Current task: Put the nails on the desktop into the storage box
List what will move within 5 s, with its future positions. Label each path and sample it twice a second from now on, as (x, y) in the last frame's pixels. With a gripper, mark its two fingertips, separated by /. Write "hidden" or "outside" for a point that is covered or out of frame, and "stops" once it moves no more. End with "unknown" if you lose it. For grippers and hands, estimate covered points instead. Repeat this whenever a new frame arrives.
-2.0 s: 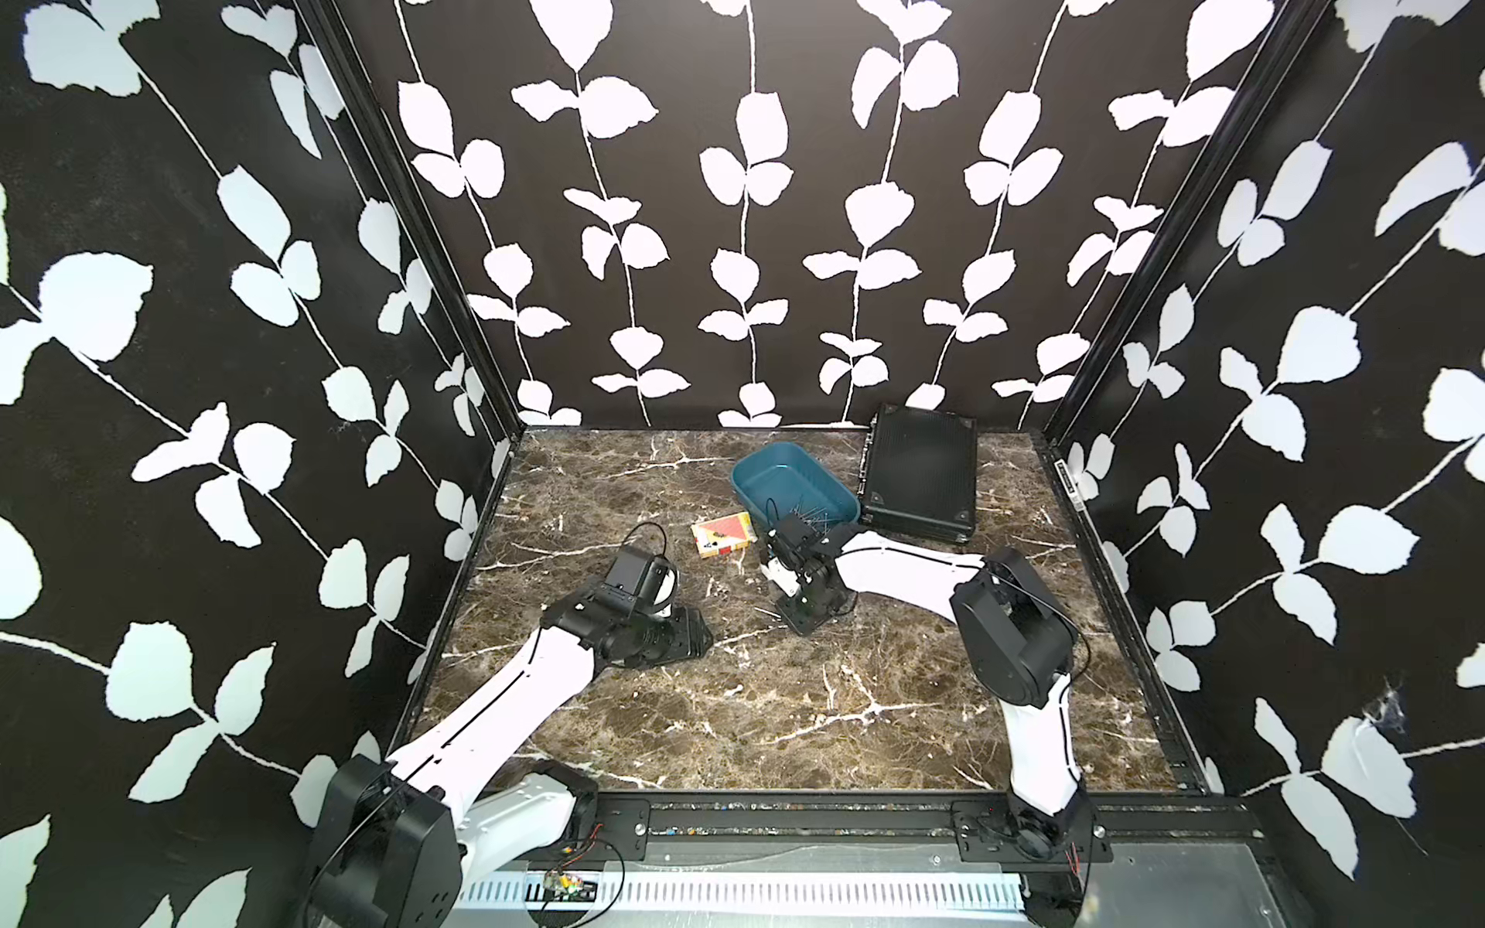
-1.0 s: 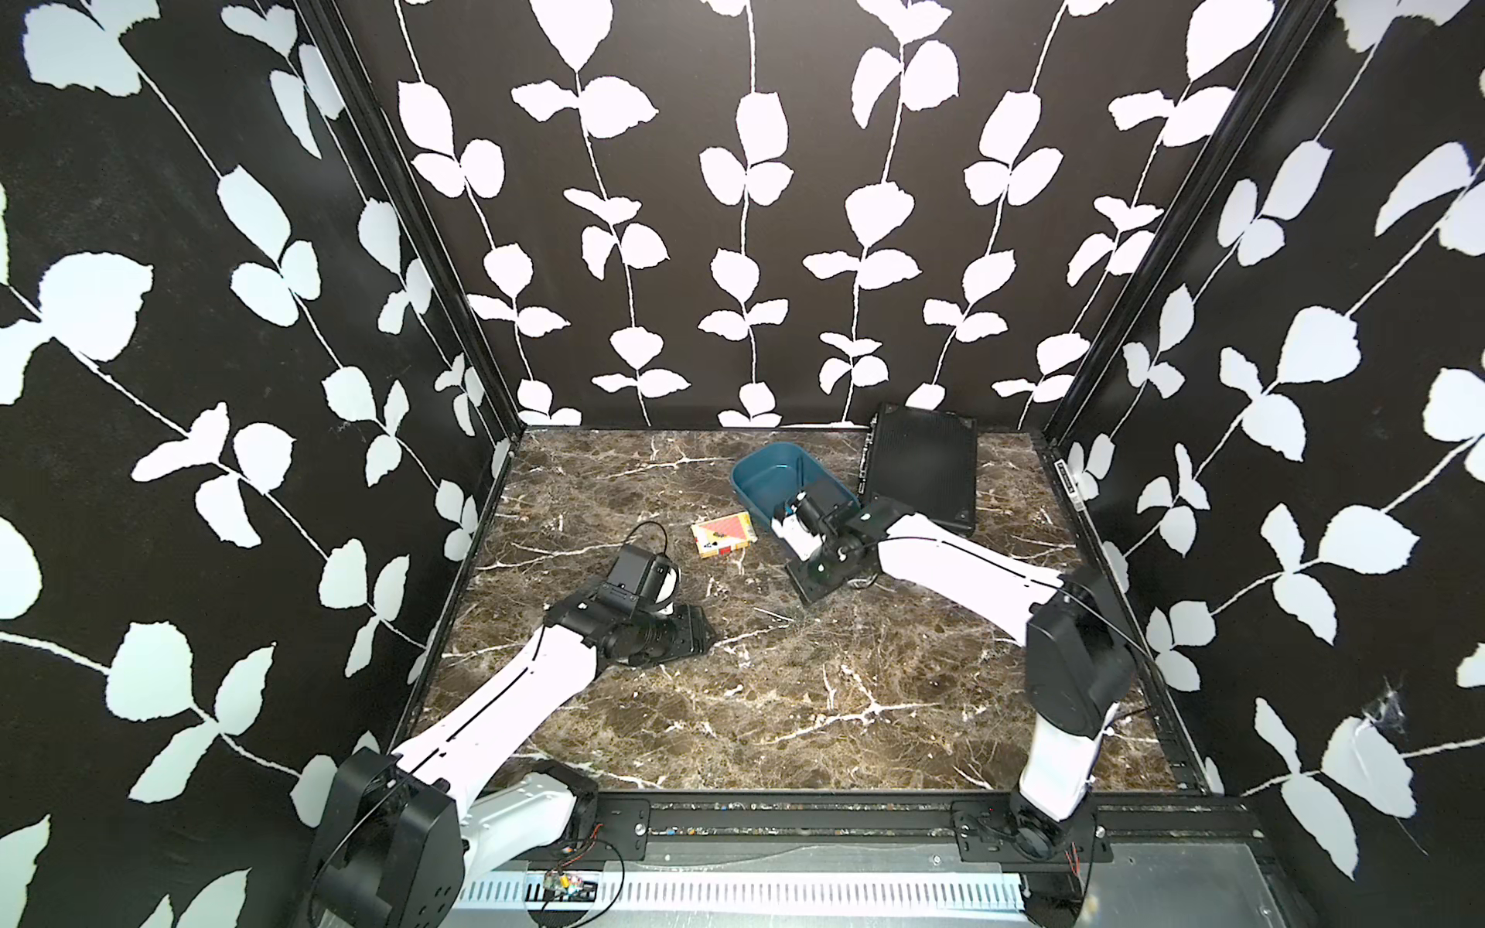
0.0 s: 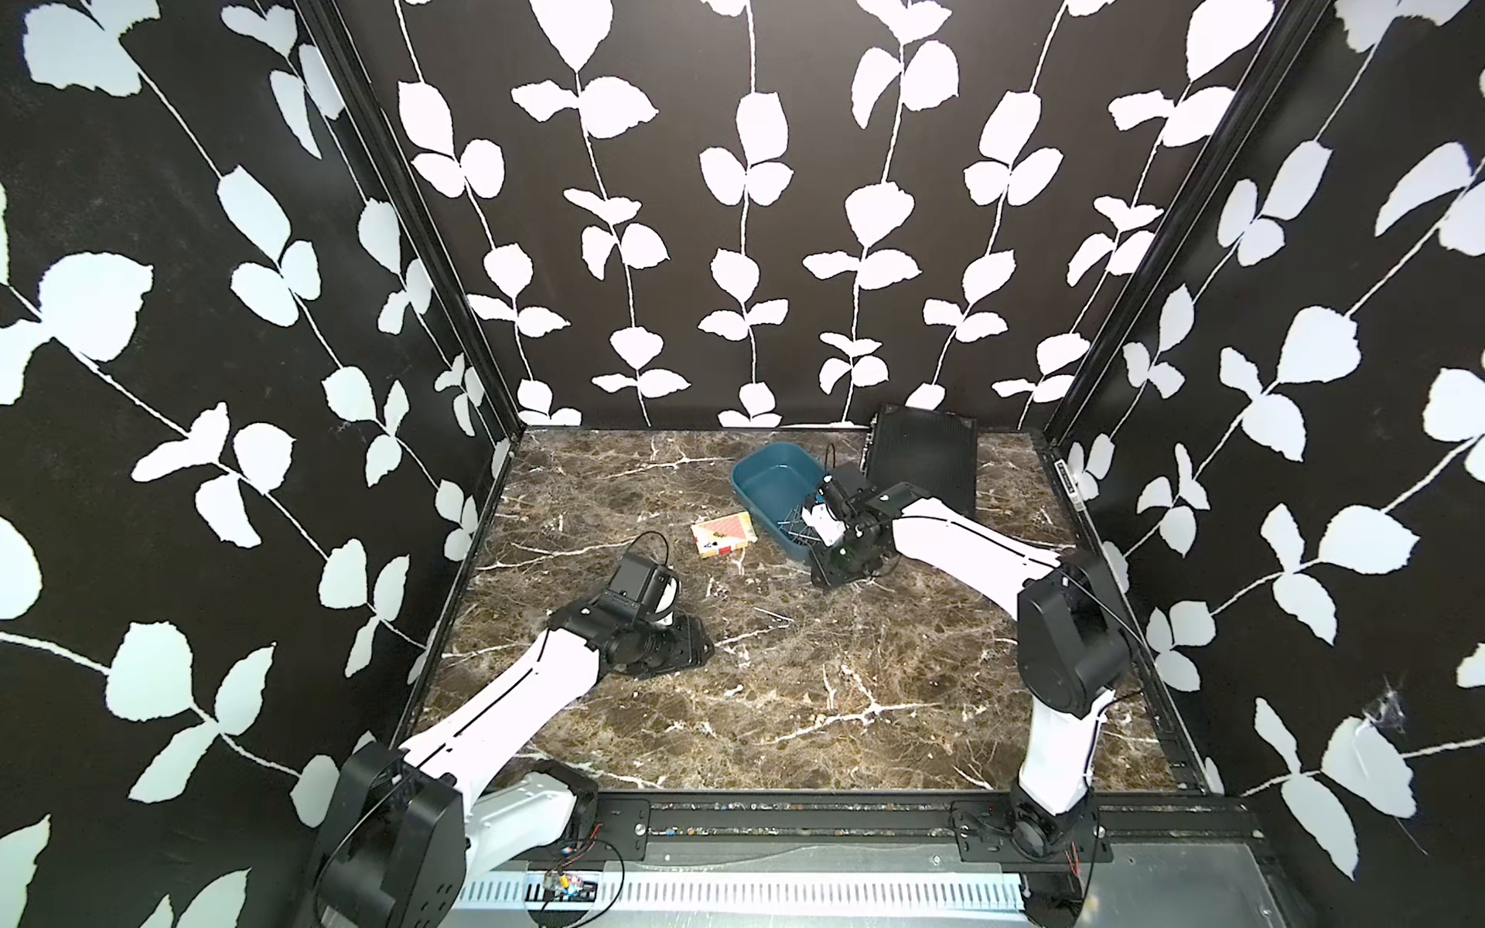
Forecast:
thin metal nail: (775, 617) (775, 617) (775, 617) (770, 619) (798, 531) (801, 534) (801, 534) hidden hidden hidden (801, 534)
robot's left gripper: (679, 658)/(712, 650) (677, 656)/(710, 649) (672, 662)/(706, 655) (672, 663)/(705, 655) (672, 648)/(706, 641) (682, 622)/(715, 620) (740, 577)/(766, 589) (768, 579)/(787, 596) (773, 583)/(774, 584) (756, 631)/(757, 632) (779, 508)/(780, 508)
robot's right gripper: (809, 580)/(826, 575) (772, 621)/(789, 610) (768, 622)/(783, 609) (766, 621)/(766, 621) (774, 511)/(774, 511) (795, 522)/(810, 528) (834, 529)/(854, 537) (842, 533)/(863, 541) (847, 529)/(868, 537) (846, 532)/(873, 543) (845, 566)/(873, 576)

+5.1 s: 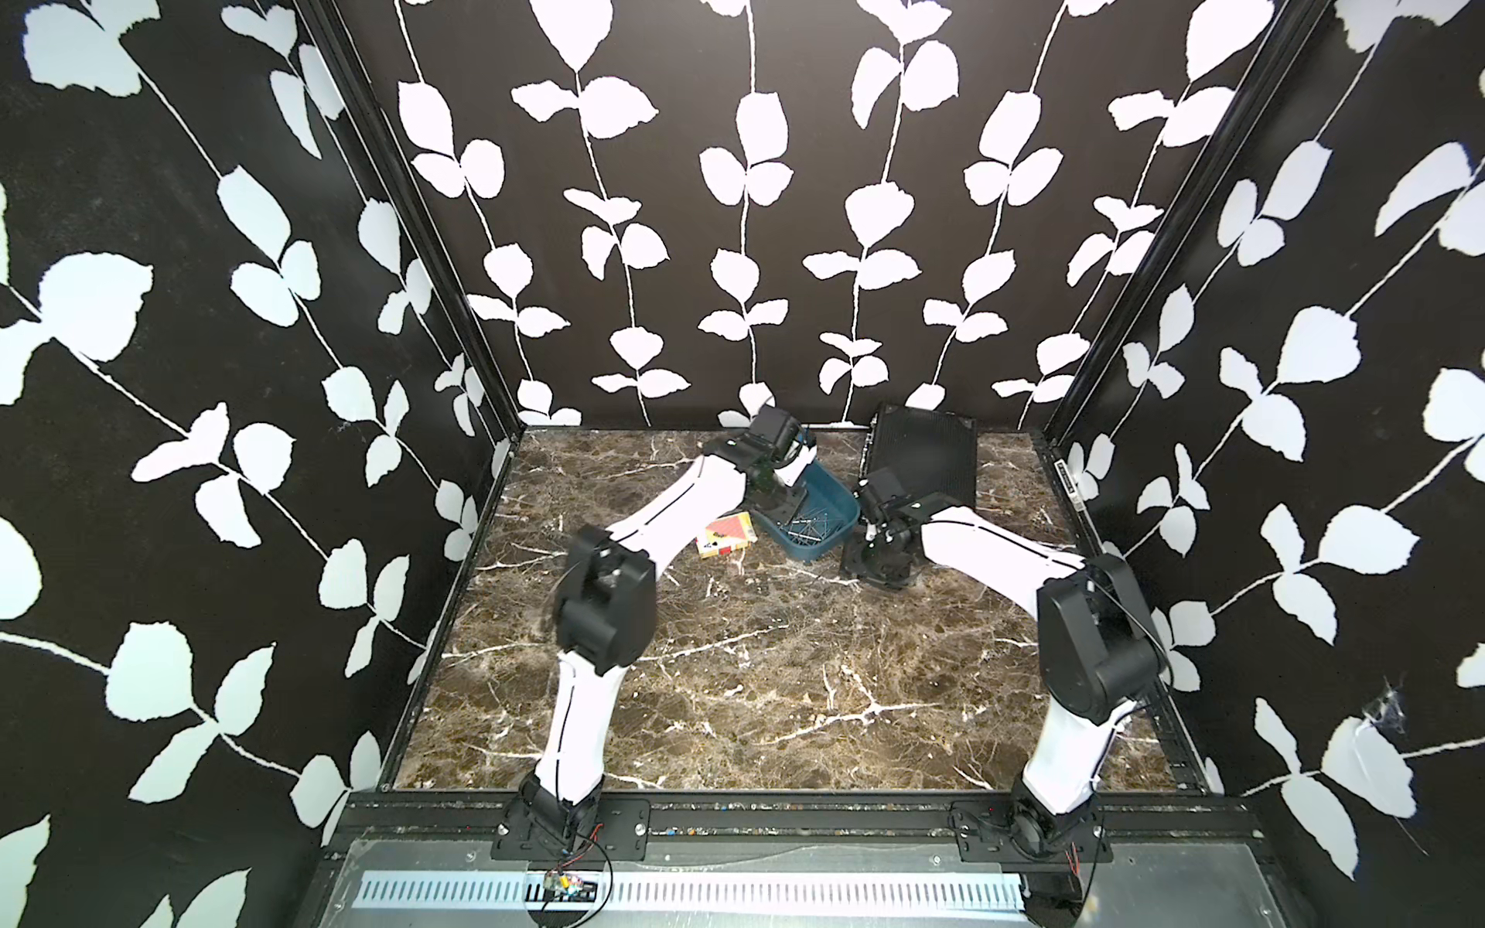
robot's left gripper: (789, 507)/(790, 508) (782, 524)/(799, 533) (763, 496)/(784, 507) (724, 534)/(748, 546) (706, 551)/(731, 561) (700, 556)/(726, 566) (705, 557)/(730, 567) (698, 564)/(724, 574) (692, 566)/(720, 572) (670, 568)/(697, 570) (603, 576)/(641, 568)
robot's right gripper: (838, 570)/(866, 580) (804, 581)/(831, 591) (811, 578)/(837, 585) (834, 585)/(840, 586) (817, 582)/(838, 589) (801, 564)/(823, 570) (824, 570)/(839, 573) (838, 574)/(838, 574) (837, 524)/(837, 524) (791, 497)/(810, 507) (919, 525)/(944, 528)

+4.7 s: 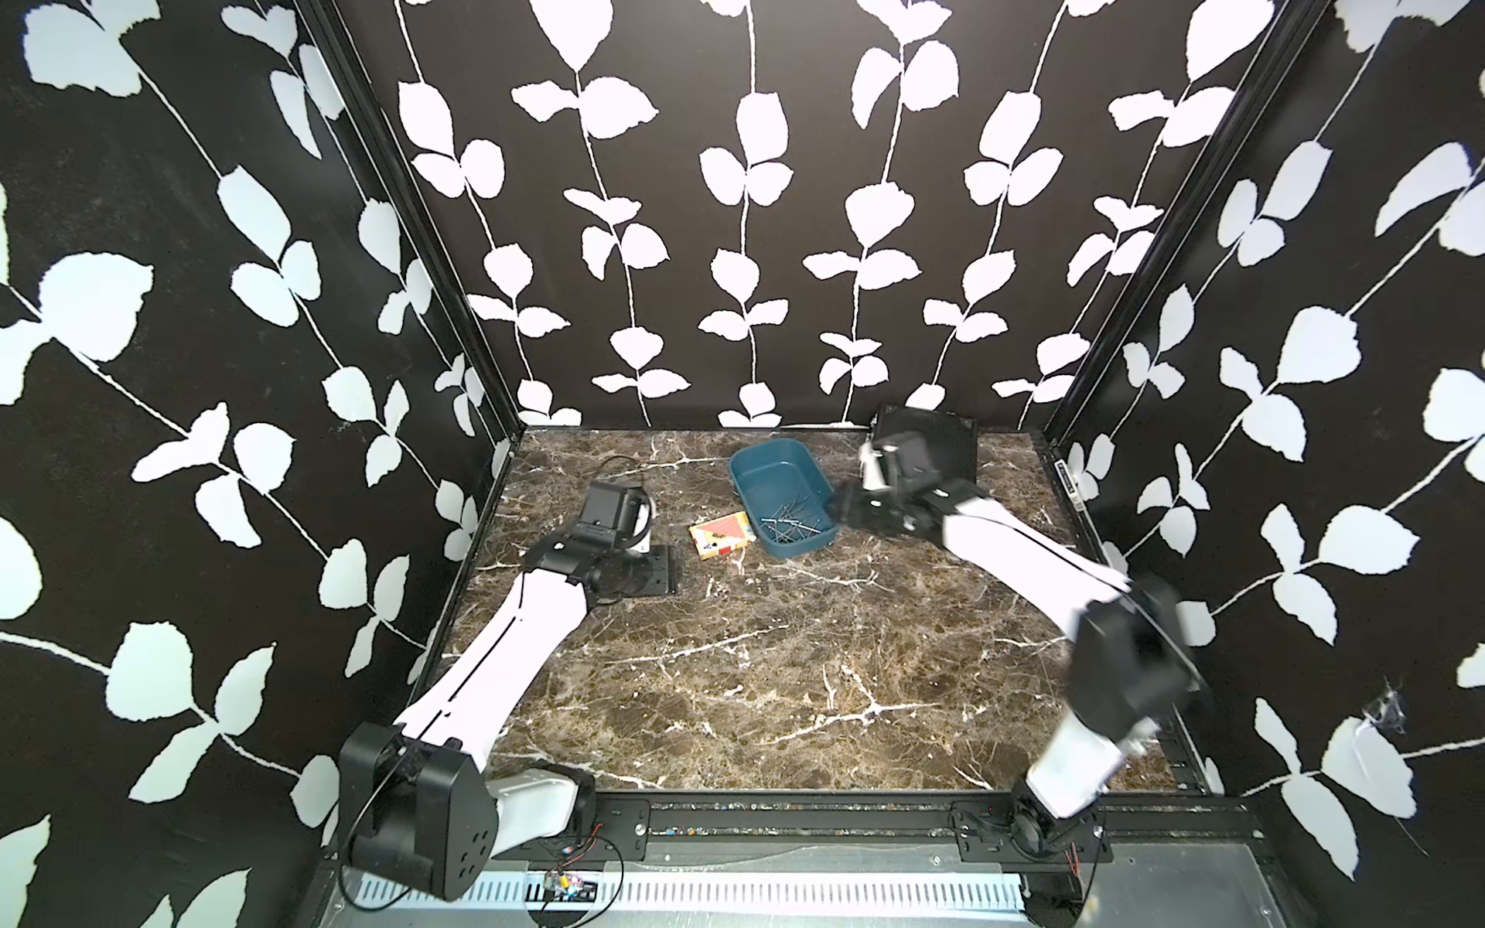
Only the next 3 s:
robot's left gripper: (644, 575)/(679, 572) (576, 570)/(624, 564) (555, 569)/(612, 567) (549, 572)/(604, 570) (568, 554)/(617, 553) (574, 547)/(629, 548) (578, 549)/(632, 552)
robot's right gripper: (828, 502)/(849, 510) (937, 554)/(964, 555) (951, 560)/(980, 558) (971, 550)/(1001, 551) (967, 552)/(996, 551) (962, 564)/(992, 563) (951, 558)/(1006, 558)

